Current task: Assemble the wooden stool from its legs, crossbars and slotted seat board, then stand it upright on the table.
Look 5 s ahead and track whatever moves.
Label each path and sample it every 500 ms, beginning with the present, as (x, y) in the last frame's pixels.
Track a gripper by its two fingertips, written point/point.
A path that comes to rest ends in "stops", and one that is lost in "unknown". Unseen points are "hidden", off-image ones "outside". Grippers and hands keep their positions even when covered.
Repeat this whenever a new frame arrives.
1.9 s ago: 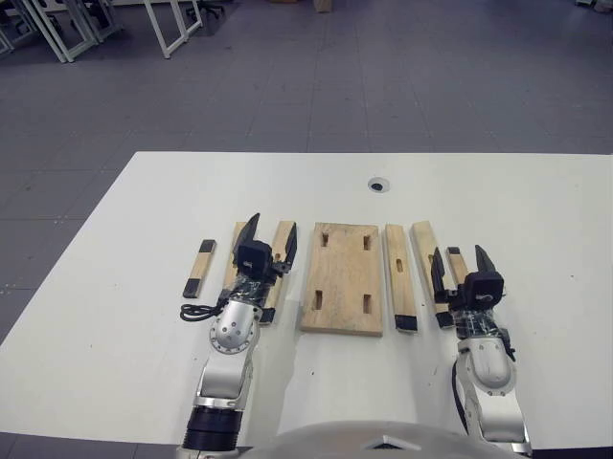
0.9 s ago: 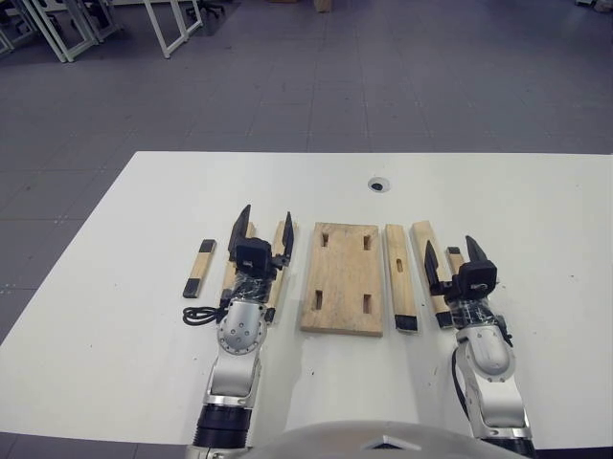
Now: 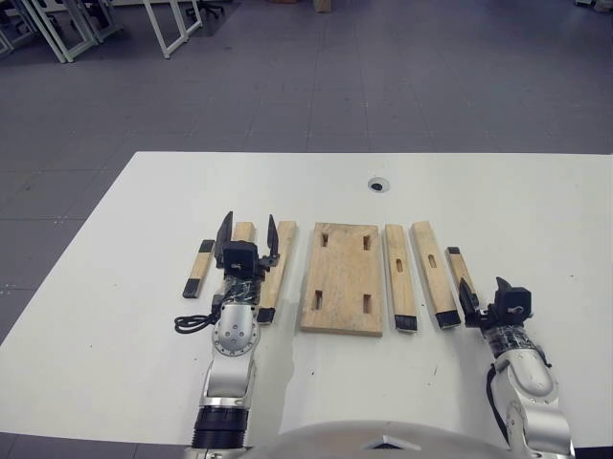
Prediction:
short wooden crossbar with black ends: (463, 276) (463, 276) (426, 226) (384, 210) (354, 232) (352, 234) (345, 230) (261, 240) (213, 246) (219, 246) (227, 243)
left gripper: (232, 211)/(271, 214) (227, 212)/(267, 214) (292, 203)/(310, 202) (338, 200)/(345, 197) (345, 206)/(355, 201) (339, 206)/(348, 203) (329, 202)/(336, 199) (238, 211)/(249, 210) (187, 217)/(200, 218) (197, 221)/(210, 221) (210, 216)/(222, 218)
right gripper: (462, 277)/(497, 277) (457, 291)/(478, 289) (427, 247)/(445, 240) (393, 235)/(408, 223) (368, 258)/(382, 241) (368, 261)/(383, 242) (374, 267)/(391, 245) (389, 263)/(408, 244) (397, 261)/(418, 245) stops

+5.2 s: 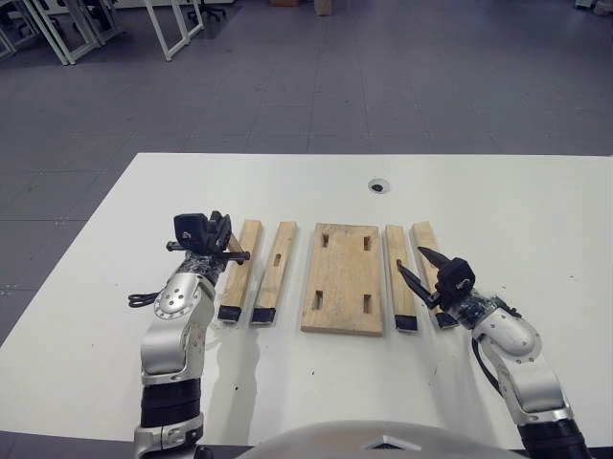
short wooden crossbar with black ends: (231, 241) (231, 237) (233, 234) (239, 234) (236, 234) (221, 239) (207, 243) (220, 228) (276, 184) (331, 140) (374, 113)
slotted wooden leg with black tip: (240, 271) (243, 270) (245, 269) (245, 269) (246, 269) (241, 266) (237, 263) (256, 249) (311, 217) (366, 186) (409, 165)
left gripper: (216, 211)/(228, 215) (213, 154)/(230, 156) (211, 113)/(231, 113) (216, 139)/(233, 139) (172, 229)/(193, 226) (189, 250)/(209, 248) (206, 272)/(224, 271) (233, 273)/(249, 274) (276, 243)/(290, 251) (319, 214)/(332, 227) (336, 214)/(347, 232)
right gripper: (397, 263)/(418, 247) (396, 265)/(417, 249) (395, 267)/(415, 252) (392, 269)/(412, 252) (390, 273)/(409, 257) (392, 271)/(412, 256) (395, 268)/(415, 254) (394, 254)/(413, 244) (388, 221)/(403, 221) (382, 189)/(393, 198) (387, 168)/(395, 183)

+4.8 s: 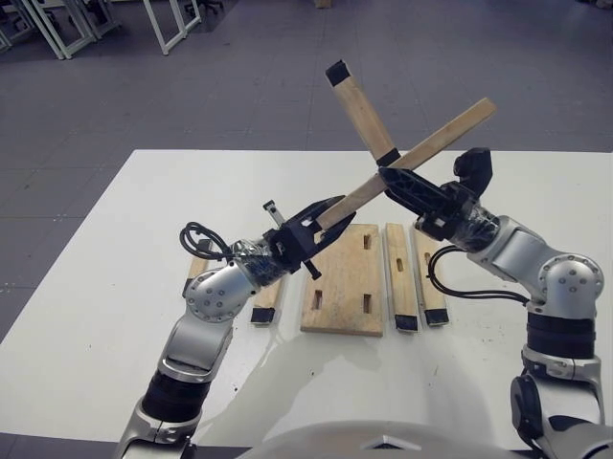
short wooden crossbar with black ends: (364, 114) (389, 112) (401, 114) (382, 153) (364, 179) (352, 191) (354, 194) (352, 196) (348, 198) (350, 198) (353, 197)
slotted wooden leg with black tip: (399, 167) (423, 162) (435, 161) (419, 183) (404, 194) (395, 197) (397, 201) (394, 202) (392, 203) (394, 204) (397, 203)
left gripper: (345, 196)/(356, 212) (323, 241)/(332, 261) (314, 274)/(317, 297) (302, 273)/(301, 294) (295, 272)/(291, 293) (297, 274)/(293, 295) (297, 275)/(293, 296) (301, 276)/(298, 293) (304, 276)/(303, 290) stops
right gripper: (378, 169)/(387, 185) (399, 165)/(408, 180) (409, 165)/(419, 179) (394, 196)/(407, 193) (381, 214)/(395, 199) (376, 220)/(390, 202) (378, 222)/(393, 207) (375, 225)/(389, 208) (368, 233)/(380, 215) (397, 227)/(411, 208) (438, 177)/(458, 164)

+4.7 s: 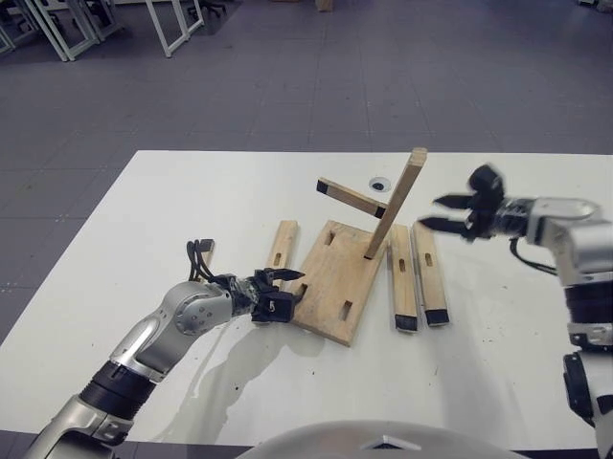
slotted wooden leg with black tip: (396, 204) (398, 203) (400, 202) (398, 201) (388, 198) (385, 196) (386, 195) (388, 190) (389, 179) (390, 173) (390, 173)
slotted wooden leg with black tip: (430, 273) (430, 273) (430, 273) (430, 273) (429, 273) (443, 233) (467, 167) (458, 125) (399, 118) (342, 133) (331, 162)
slotted wooden leg with black tip: (402, 277) (403, 278) (403, 278) (403, 278) (402, 278) (402, 277) (402, 277) (409, 275) (426, 270) (437, 267) (437, 267)
slotted wooden seat board: (337, 282) (339, 281) (340, 281) (340, 280) (337, 281) (337, 281) (339, 281) (348, 279) (369, 274) (381, 271) (381, 271)
left gripper: (306, 274)/(305, 290) (306, 272)/(306, 288) (306, 270)/(308, 286) (303, 271)/(309, 287) (298, 278)/(309, 292) (294, 282)/(306, 294) (290, 283)/(303, 295) (300, 266)/(313, 278) (329, 224)/(342, 236) (361, 196)/(375, 202) (364, 196)/(382, 196)
right gripper: (418, 221)/(433, 201) (452, 148)/(475, 139) (486, 75)/(517, 76) (487, 89)/(521, 93) (437, 232)/(469, 227) (432, 254)/(463, 249) (456, 197)/(487, 196) (457, 169)/(485, 169) (424, 186)/(445, 184) (396, 213)/(413, 204) (388, 234)/(403, 221)

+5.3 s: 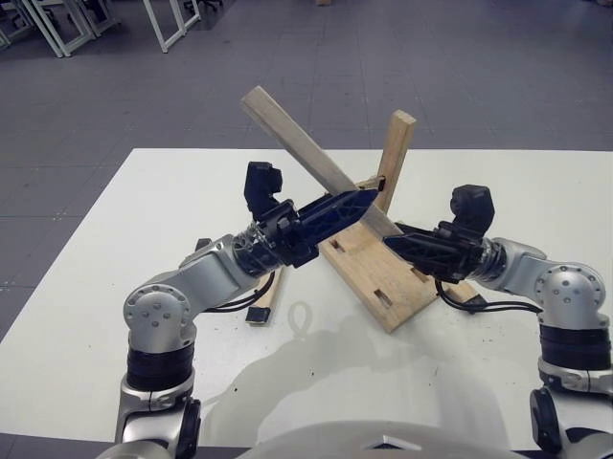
slotted wooden leg with black tip: (329, 172) (310, 184) (292, 196) (286, 204) (295, 207) (302, 209) (305, 210) (312, 209) stops
left gripper: (361, 191)/(378, 191) (337, 196)/(353, 199) (312, 201)/(328, 207) (305, 203)/(319, 213) (314, 207)/(326, 220) (319, 210)/(330, 224) (318, 213)/(333, 226) (322, 212)/(338, 227) stops
right gripper: (382, 239)/(397, 225) (385, 257)/(398, 239) (388, 275)/(400, 254) (389, 288)/(400, 263) (391, 290)/(398, 261) (392, 291)/(397, 260) (391, 292)/(397, 260) (386, 224)/(401, 195) (332, 209)/(333, 186) (333, 154)/(334, 145) (338, 177)/(342, 173)

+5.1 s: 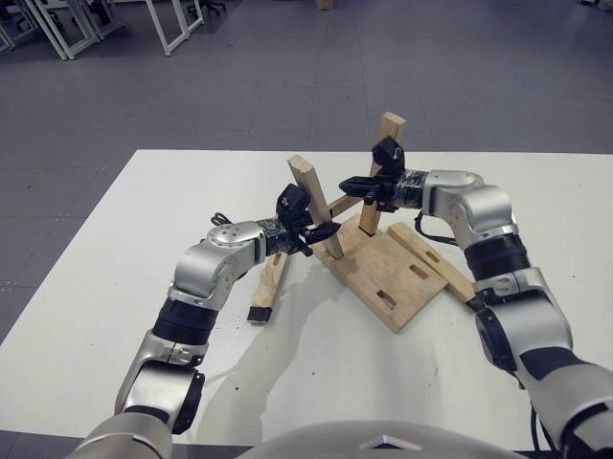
short wooden crossbar with black ends: hidden hidden (199, 269) hidden (198, 253) (196, 213) (301, 122) (348, 122) (361, 133) (408, 157) (464, 225)
slotted wooden leg with black tip: (381, 174) (383, 176) (384, 178) (385, 183) stops
slotted wooden leg with black tip: (316, 207) (312, 205) (308, 204) (303, 201) stops
slotted wooden seat board: (381, 272) (376, 274) (372, 277) (362, 283) (355, 285) stops
left gripper: (325, 210)/(341, 225) (283, 212)/(305, 225) (242, 214)/(270, 225) (206, 255)/(233, 263) (176, 268)/(199, 271) (183, 231)/(200, 232) (271, 153)/(290, 167) (312, 149)/(330, 167) (316, 165)/(333, 185) (314, 205)/(331, 229) (312, 216)/(328, 238)
right gripper: (339, 186)/(343, 183) (374, 227)/(378, 224) (409, 267)/(413, 264) (407, 282)/(412, 278) (399, 257)/(404, 253) (391, 198)/(397, 191) (368, 146)/(379, 145) (355, 101)/(369, 102) (362, 106)/(375, 106) (408, 135)/(420, 134) (461, 210)/(470, 208)

